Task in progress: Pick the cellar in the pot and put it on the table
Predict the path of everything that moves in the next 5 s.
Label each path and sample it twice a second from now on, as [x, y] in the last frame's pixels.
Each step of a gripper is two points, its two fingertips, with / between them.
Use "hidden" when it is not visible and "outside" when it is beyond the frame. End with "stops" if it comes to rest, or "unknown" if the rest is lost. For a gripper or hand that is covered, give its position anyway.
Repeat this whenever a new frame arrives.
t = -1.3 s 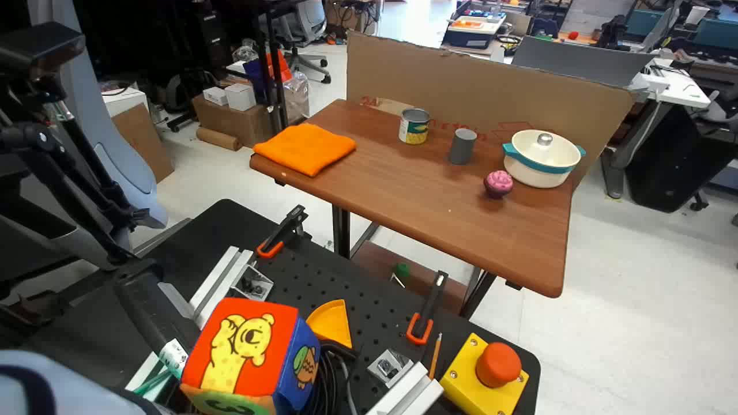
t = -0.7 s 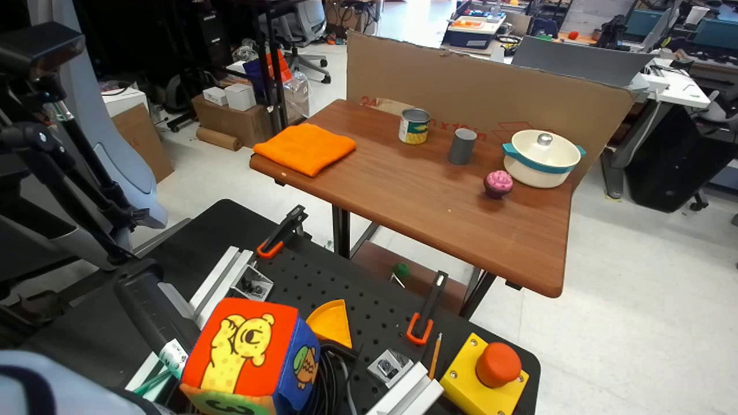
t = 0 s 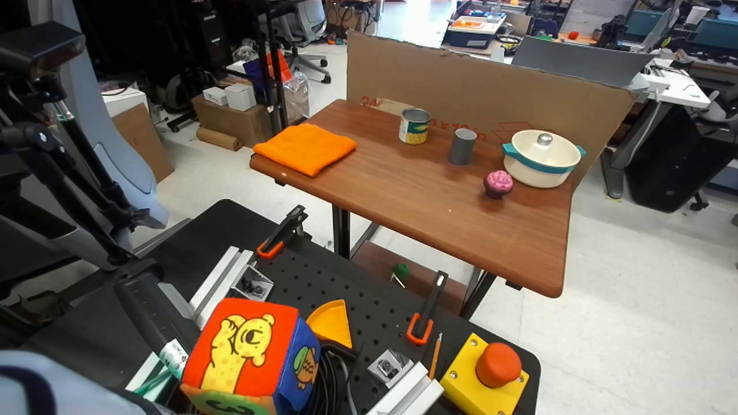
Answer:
white salt cellar with silver cap: [539, 151] [539, 151] [539, 151] [539, 151] [539, 151] [539, 151] [539, 151] [539, 151] [544, 152] [555, 133] [533, 114]
gripper: outside outside [630, 20]/[560, 8] [623, 70]/[560, 55] [609, 105]/[553, 89] [595, 126]/[543, 110] [584, 142]/[536, 125] [568, 152]/[533, 139] [553, 149]/[539, 144] [575, 130]/[558, 126] [558, 89]/[539, 86]

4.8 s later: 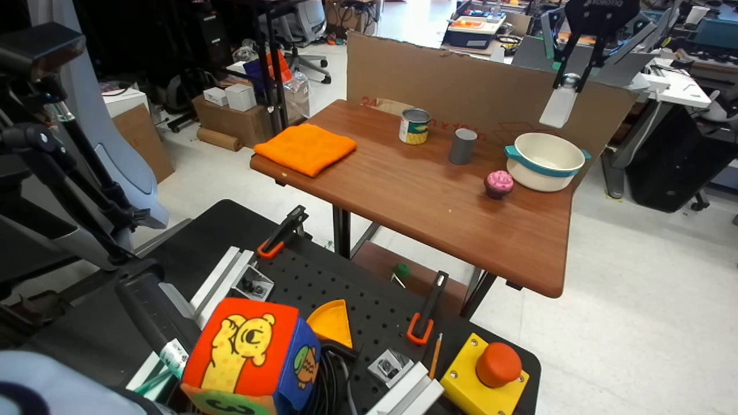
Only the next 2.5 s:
white salt cellar with silver cap: [560, 103] [491, 132] [450, 150] [411, 167] [391, 178] [389, 181]
gripper: [577, 92]/[558, 89] [507, 120]/[489, 117] [434, 152]/[418, 151] [409, 155]/[393, 154] [407, 171]/[377, 168] [446, 169]/[390, 154]

